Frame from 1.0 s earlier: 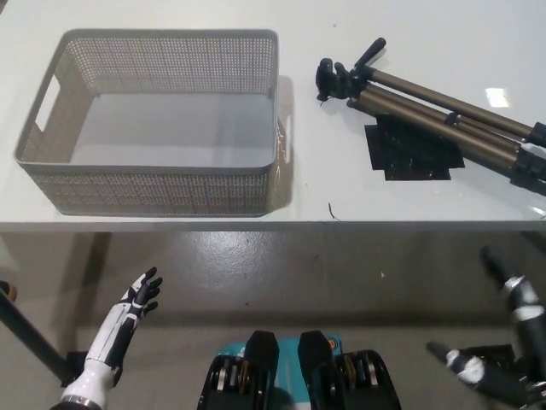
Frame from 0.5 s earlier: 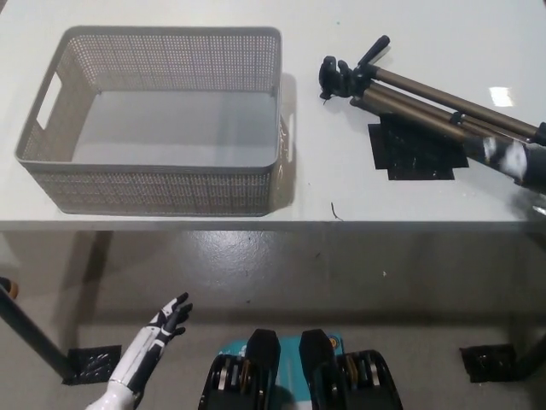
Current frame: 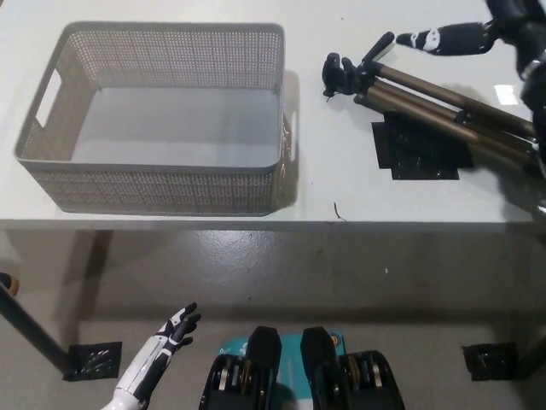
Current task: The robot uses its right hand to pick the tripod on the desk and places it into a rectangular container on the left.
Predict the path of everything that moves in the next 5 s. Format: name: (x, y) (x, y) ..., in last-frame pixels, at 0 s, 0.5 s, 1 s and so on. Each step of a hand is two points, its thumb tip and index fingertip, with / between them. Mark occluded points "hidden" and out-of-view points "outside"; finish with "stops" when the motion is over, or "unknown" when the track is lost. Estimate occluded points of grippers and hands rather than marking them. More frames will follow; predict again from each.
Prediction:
bronze and black tripod: (461, 125) (461, 125) (479, 128) (473, 120) (450, 102) hidden (283, 23) (275, 61) (247, 90) (221, 100) (211, 101)
left robot hand: (187, 319)/(195, 303) (188, 320)/(196, 304) (189, 323)/(200, 306) (190, 322)/(201, 304) (191, 324)/(202, 306) (194, 331)/(204, 313) (200, 340)/(209, 322) (207, 346)/(216, 327) (219, 346)/(228, 326) (231, 349)/(239, 329) (237, 353)/(245, 333)
right robot hand: (398, 39)/(456, 0) (429, 149)/(450, 85) (467, 148)/(490, 109) (467, 140)/(485, 100) (437, 76)/(447, 45) (397, 10)/(402, 2) (332, 32)/(318, 7) (294, 76)/(270, 39) (287, 92)/(249, 27) (234, 56)/(204, 1) (311, 9)/(325, 0)

